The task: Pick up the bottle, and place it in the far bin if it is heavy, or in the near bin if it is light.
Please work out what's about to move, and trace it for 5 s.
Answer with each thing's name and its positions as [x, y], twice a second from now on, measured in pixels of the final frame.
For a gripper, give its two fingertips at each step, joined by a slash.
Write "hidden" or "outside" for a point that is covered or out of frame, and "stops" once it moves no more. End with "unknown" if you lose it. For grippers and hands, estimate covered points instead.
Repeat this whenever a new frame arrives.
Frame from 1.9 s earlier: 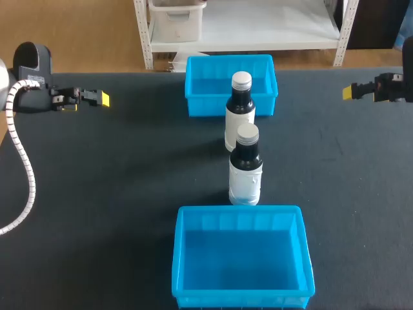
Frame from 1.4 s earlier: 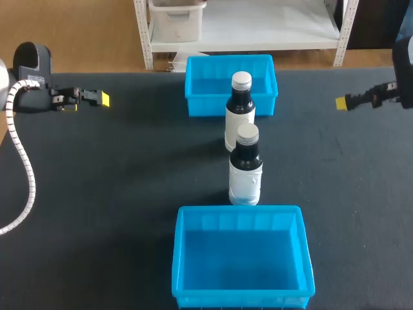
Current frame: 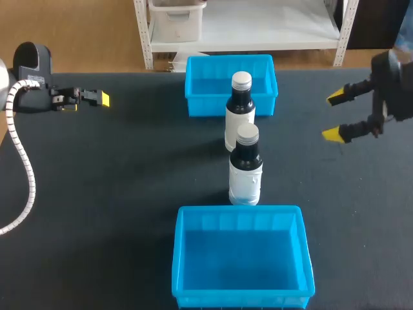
robot's right gripper: [325, 134]/[329, 103] [304, 147]/[306, 112] [280, 157]/[279, 123] [259, 163]/[259, 130] [246, 165]/[246, 133] [239, 163]/[240, 133] [239, 162]/[239, 133] [240, 156]/[240, 135] [239, 159]/[238, 138] [239, 157]/[238, 142] [239, 157]/[239, 142]

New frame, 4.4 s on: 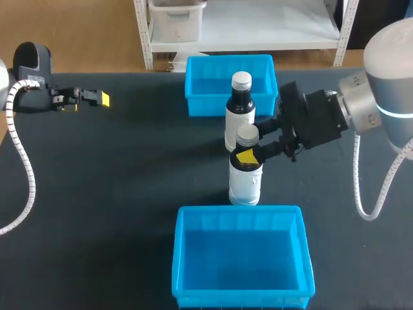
dark bottle with white label: [246, 167] [246, 167] [255, 158] [283, 141] [323, 132] [353, 122] [348, 103] [319, 85] [315, 80] [315, 80] [302, 67]
robot's right gripper: [239, 157]/[238, 142] [239, 157]/[239, 143] [245, 147]/[245, 132] [273, 128]/[275, 113] [317, 119]/[320, 104] [353, 110]/[356, 96] [349, 88]/[351, 75] [317, 70]/[319, 58] [311, 66]/[312, 54] [311, 66]/[312, 54] [306, 58]/[308, 46]

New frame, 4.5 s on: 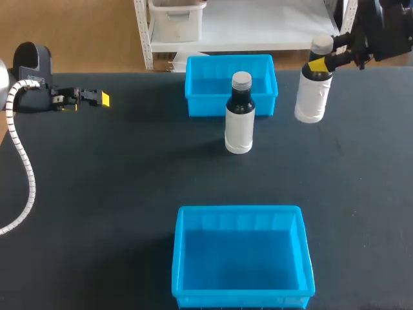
dark bottle with white label: [315, 80] [302, 67] [288, 54] [272, 44] [245, 48] [226, 54] [215, 61] [211, 66] stops
robot's right gripper: [311, 66]/[312, 54] [306, 58]/[308, 46] [293, 34]/[294, 22] [267, 29]/[267, 17] [238, 35]/[238, 24] [219, 40]/[219, 29] [208, 49]/[208, 38] [205, 54]/[206, 43] [203, 56]/[205, 45] [204, 57]/[206, 45] [211, 58]/[214, 36]

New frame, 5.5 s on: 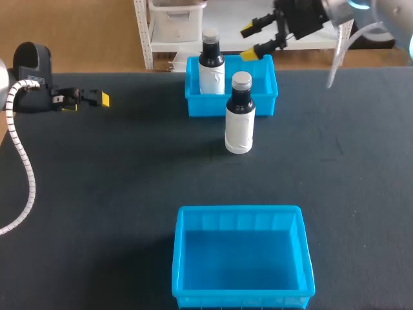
robot's right gripper: [242, 57]/[242, 36] [270, 58]/[265, 37] [274, 86]/[265, 66] [274, 103]/[265, 80] [251, 103]/[254, 77] [243, 105]/[250, 78] [236, 105]/[241, 79] [231, 106]/[235, 80] [231, 102]/[233, 86] [232, 101]/[233, 89] [230, 101]/[232, 89]

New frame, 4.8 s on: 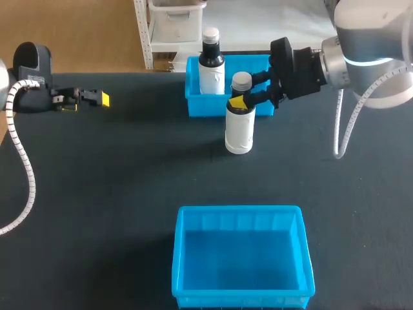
dark bottle with white label: [241, 114] [250, 103] [262, 92] [285, 79] [297, 63] [303, 44] [286, 38] [268, 39] [258, 45] [254, 53] [252, 59]
robot's right gripper: [231, 102]/[233, 90] [231, 95]/[232, 82] [253, 77]/[254, 64] [276, 62]/[279, 50] [294, 50]/[297, 37] [297, 28]/[301, 15] [276, 22]/[280, 10] [258, 23]/[260, 11] [249, 31]/[251, 20] [246, 40]/[247, 29] [244, 48]/[246, 37]

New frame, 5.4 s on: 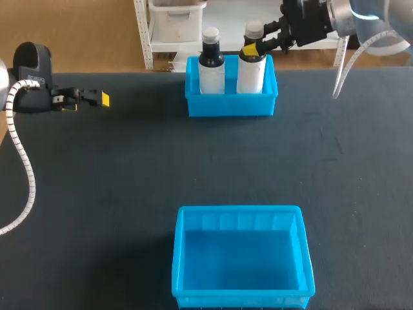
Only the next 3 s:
robot's right gripper: [244, 50]/[245, 40] [244, 52]/[245, 42] [244, 55]/[245, 45] [243, 56]/[244, 46] [243, 57]/[244, 48] [242, 62]/[244, 45] [253, 58]/[255, 38]

